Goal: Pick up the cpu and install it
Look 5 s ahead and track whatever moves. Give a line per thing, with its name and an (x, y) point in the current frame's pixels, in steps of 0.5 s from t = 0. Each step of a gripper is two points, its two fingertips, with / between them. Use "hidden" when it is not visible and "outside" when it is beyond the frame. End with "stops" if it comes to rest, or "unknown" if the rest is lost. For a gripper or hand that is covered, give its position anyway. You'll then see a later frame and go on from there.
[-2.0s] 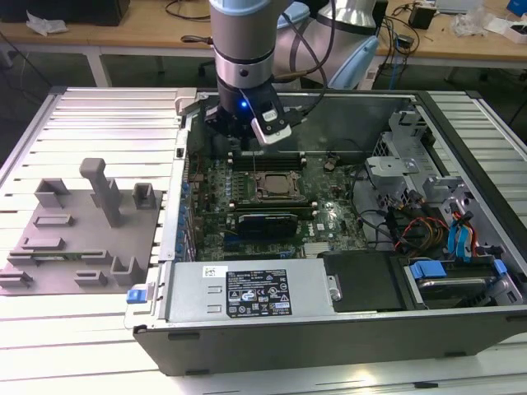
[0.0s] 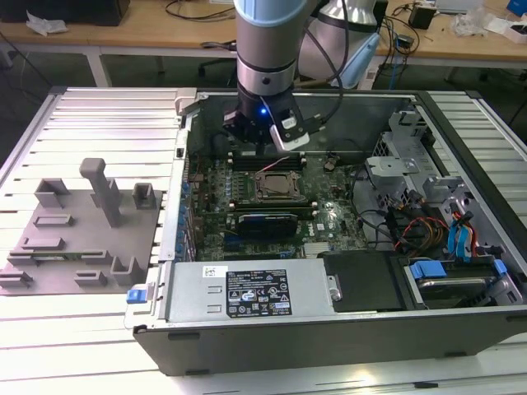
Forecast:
gripper: (261, 153)/(260, 153) (262, 155)/(262, 155) (268, 163)/(267, 163) (270, 165)/(270, 165) (271, 164)/(271, 164) (273, 163)/(272, 163) (275, 162)/(275, 162) (275, 160)/(275, 160) (277, 162)/(277, 162) stops

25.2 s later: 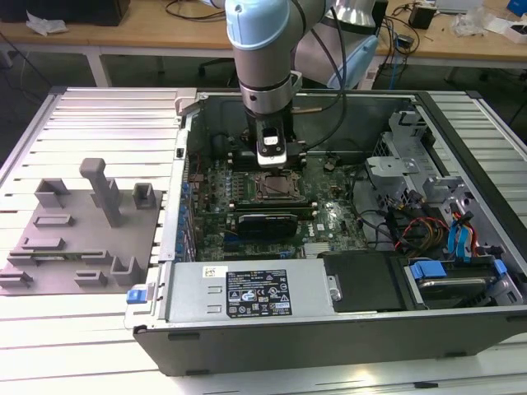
gripper: (278, 175)/(278, 175) (279, 174)/(279, 174) (280, 169)/(279, 169) (280, 166)/(279, 165) (278, 163)/(278, 163) (276, 163)/(276, 163) stops

